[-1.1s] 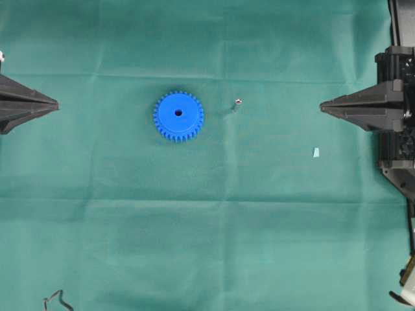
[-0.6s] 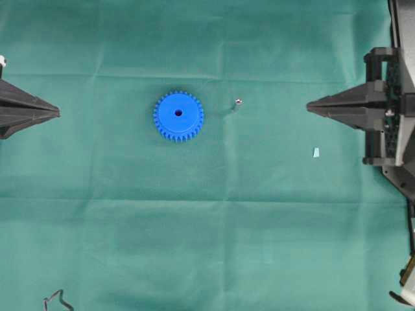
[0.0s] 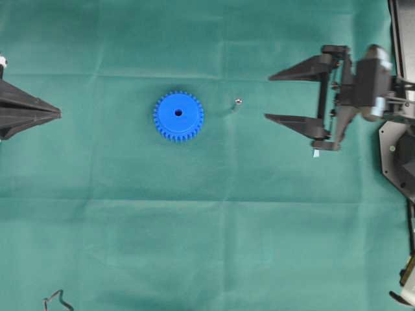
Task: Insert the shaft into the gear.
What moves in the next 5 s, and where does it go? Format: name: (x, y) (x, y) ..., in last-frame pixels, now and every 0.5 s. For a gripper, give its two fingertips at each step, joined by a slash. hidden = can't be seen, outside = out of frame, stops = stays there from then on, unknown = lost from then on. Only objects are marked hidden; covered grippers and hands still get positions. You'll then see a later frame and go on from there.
small metal shaft: (237, 105) (237, 105) (237, 105) (237, 105) (237, 105) (231, 98) (205, 99) (179, 104) (178, 108) (178, 111) (178, 111)
right gripper: (269, 78)/(265, 116) (248, 82)/(242, 113) (243, 89)/(238, 111) (237, 96)/(234, 109) (234, 100)/(232, 108) (228, 92)/(226, 100) (202, 92)/(200, 101) (175, 97)/(174, 106) (174, 102)/(173, 110) (175, 105)/(174, 114) (175, 106)/(174, 115)

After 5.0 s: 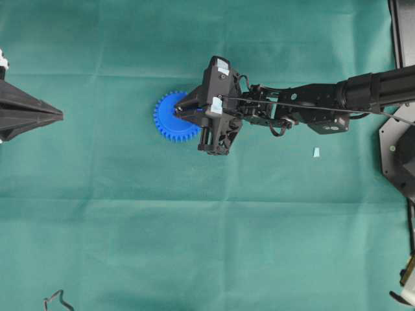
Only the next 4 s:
right gripper: (175, 106)/(174, 115) (177, 95)/(173, 125) (182, 73)/(178, 111) (230, 68)/(226, 107) (278, 63)/(274, 104) (298, 61)/(294, 103) stops

